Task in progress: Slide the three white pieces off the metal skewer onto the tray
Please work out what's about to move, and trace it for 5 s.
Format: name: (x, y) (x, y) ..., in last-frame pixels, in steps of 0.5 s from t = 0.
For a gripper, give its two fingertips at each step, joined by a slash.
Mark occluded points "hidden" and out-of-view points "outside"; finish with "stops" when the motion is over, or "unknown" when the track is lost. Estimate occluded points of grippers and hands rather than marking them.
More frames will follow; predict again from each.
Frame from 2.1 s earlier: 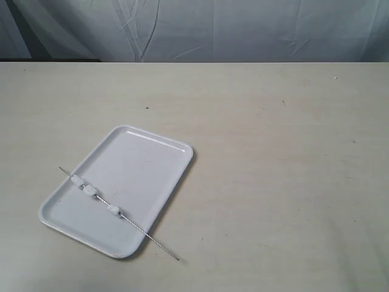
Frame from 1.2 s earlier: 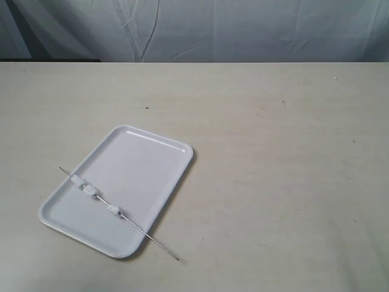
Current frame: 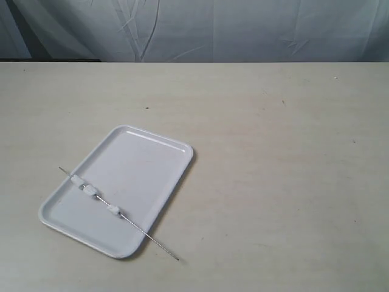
metal skewer: (119, 214) (119, 214) (119, 214) (119, 214) (119, 214) (119, 214) (119, 214) (119, 214) (119, 214) (120, 216) (140, 195)
small white piece: (77, 181) (77, 181) (77, 181) (77, 181) (77, 181) (77, 181) (77, 181) (77, 181) (77, 182) (76, 186) (96, 164)
small white piece: (91, 191) (91, 191) (91, 191) (91, 191) (91, 191) (91, 191) (91, 191) (91, 191) (90, 192) (89, 195) (109, 173)
small white piece: (114, 210) (114, 210) (114, 210) (114, 210) (114, 210) (114, 210) (114, 210) (114, 210) (114, 210) (115, 212) (134, 190)
robot's left gripper: outside outside outside (43, 159)/(44, 159) (57, 166)/(58, 166) (58, 165)/(58, 165) (58, 165)/(58, 165) (58, 165)/(59, 165) (58, 164)/(58, 164) (52, 167)/(52, 167) (36, 193)/(65, 190)
robot's right gripper: outside outside outside (233, 127)/(254, 118) (170, 236)/(183, 212) (158, 261)/(174, 237) (153, 261)/(170, 238) (159, 263)/(173, 245) (166, 257)/(170, 252) (167, 256)/(168, 255) (187, 225)/(188, 224)

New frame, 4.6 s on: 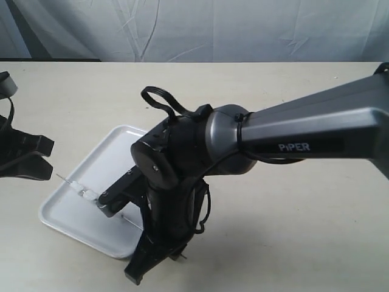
metal skewer: (122, 216) (145, 189) (170, 174) (171, 184) (164, 182) (157, 183) (150, 188) (143, 194) (142, 187) (143, 185) (145, 188)
small white piece: (77, 187) (101, 158) (127, 141) (131, 148) (125, 144) (119, 142) (111, 147) (103, 153) (104, 145) stops
small white piece: (90, 195) (114, 167) (139, 150) (142, 158) (136, 154) (129, 153) (122, 158) (114, 164) (114, 157) (115, 157) (117, 159)
small white piece: (116, 212) (139, 185) (163, 169) (164, 178) (157, 176) (150, 176) (143, 181) (135, 187) (135, 181) (137, 180) (142, 184)
robot's left gripper: (52, 173)/(53, 173) (52, 195)/(79, 188) (95, 183)/(111, 165) (105, 173)/(111, 152) (109, 171)/(114, 153) (114, 166)/(119, 149) (115, 157)/(120, 139) (115, 155)/(120, 137) (116, 152)/(119, 142) (117, 149)/(119, 144) (118, 151)/(119, 147)
robot's right gripper: (170, 256)/(170, 256) (194, 222)/(195, 221) (214, 216)/(215, 215) (212, 230)/(212, 230) (202, 230)/(202, 229) (192, 233)/(192, 233) (186, 240)/(186, 239) (179, 246)/(180, 245) (179, 241)/(180, 240) (184, 240)/(184, 239) (194, 248)/(195, 247)

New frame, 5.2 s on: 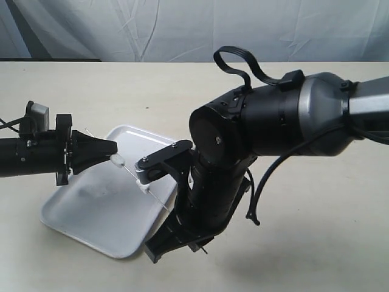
metal skewer: (146, 190) (151, 192) (153, 193) (154, 193) (158, 196) (168, 205) (190, 223) (197, 223) (196, 205) (186, 181) (174, 178)
small white piece: (105, 149) (111, 150) (114, 149) (114, 148) (112, 149) (109, 146) (101, 135) (107, 157) (122, 173) (132, 171) (132, 171)
small white piece: (118, 161) (122, 161) (125, 161) (125, 161) (128, 165) (134, 170) (157, 189) (165, 189) (167, 171) (162, 145) (151, 143)
small white piece: (143, 186) (147, 187) (150, 189) (150, 189) (154, 192) (162, 196) (184, 217) (191, 218) (191, 200) (182, 175) (169, 172)
robot's left gripper: (118, 151)/(119, 147) (118, 150)/(119, 144) (117, 150)/(119, 143) (118, 148)/(119, 145) (114, 149)/(115, 146) (111, 146)/(112, 142) (103, 124)/(103, 121) (115, 167)/(116, 165) (117, 177)/(126, 168) (134, 157)/(139, 143) (154, 153)/(159, 138)
robot's right gripper: (194, 248)/(195, 248) (195, 249)/(195, 248) (197, 252)/(198, 251) (198, 252)/(199, 252) (207, 258)/(208, 257) (216, 265)/(217, 264) outside (244, 286)/(244, 285) (243, 274)/(243, 273) (218, 242)/(219, 242) (203, 242)/(204, 241)

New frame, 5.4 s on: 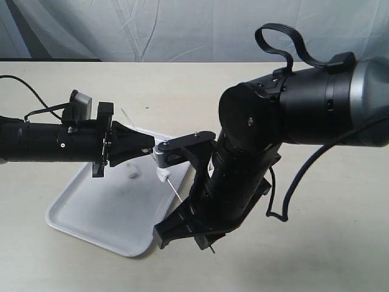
metal skewer: (168, 181) (181, 200) (191, 212) (192, 206) (184, 184) (179, 170) (168, 166) (150, 153) (143, 146) (160, 170) (177, 194)
small white piece: (145, 146) (128, 132) (111, 136) (105, 160) (117, 174) (128, 183) stops
small white piece: (163, 174) (176, 194) (188, 208) (191, 204) (182, 182) (177, 168) (166, 164) (149, 152) (143, 147) (121, 139) (98, 132)
robot's left gripper: (156, 149)/(158, 143) (152, 134)/(153, 129) (109, 116)/(110, 111) (110, 175)/(117, 168) (115, 174)/(126, 161) (123, 163)/(132, 142) (143, 167)/(154, 145) (149, 154)/(158, 131) (150, 151)/(156, 139) (152, 145)/(154, 140) (99, 129)/(100, 124)
robot's right gripper: (200, 244)/(201, 244) (205, 254)/(206, 254) (234, 286)/(235, 285) (233, 279)/(234, 279) (226, 241)/(226, 241) (224, 233)/(225, 232) (201, 224)/(202, 223) (181, 210)/(181, 210) (173, 207)/(174, 206) (176, 209)/(177, 209) (208, 256)/(209, 256)

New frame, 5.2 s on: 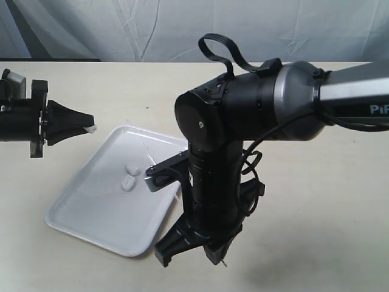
metal skewer: (184, 204) (171, 193) (154, 167) (140, 170) (146, 182) (155, 179) stops
small white piece: (132, 169) (132, 169) (132, 169) (134, 169) hidden hidden (143, 161) stops
small white piece: (89, 128) (91, 148) (116, 196) (120, 195) stops
robot's left gripper: (96, 127)/(97, 122) (97, 143)/(98, 139) (100, 193)/(112, 186) (93, 184)/(108, 175) (89, 167)/(103, 156) (88, 136)/(100, 129) (13, 37)/(34, 54) outside outside outside outside
robot's right gripper: (213, 260)/(214, 260) (213, 258)/(214, 258) (199, 232)/(200, 232) (180, 228)/(181, 227) (173, 237)/(184, 228) (149, 193)/(172, 177) (187, 57)/(226, 45) (258, 162)/(283, 135) (280, 229)/(296, 202) (317, 199)/(334, 172) outside

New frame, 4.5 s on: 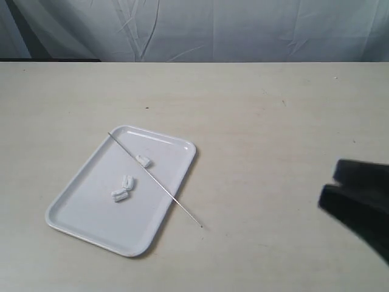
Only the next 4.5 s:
robot's right gripper: (317, 199)/(334, 172) outside outside outside outside outside outside outside stops

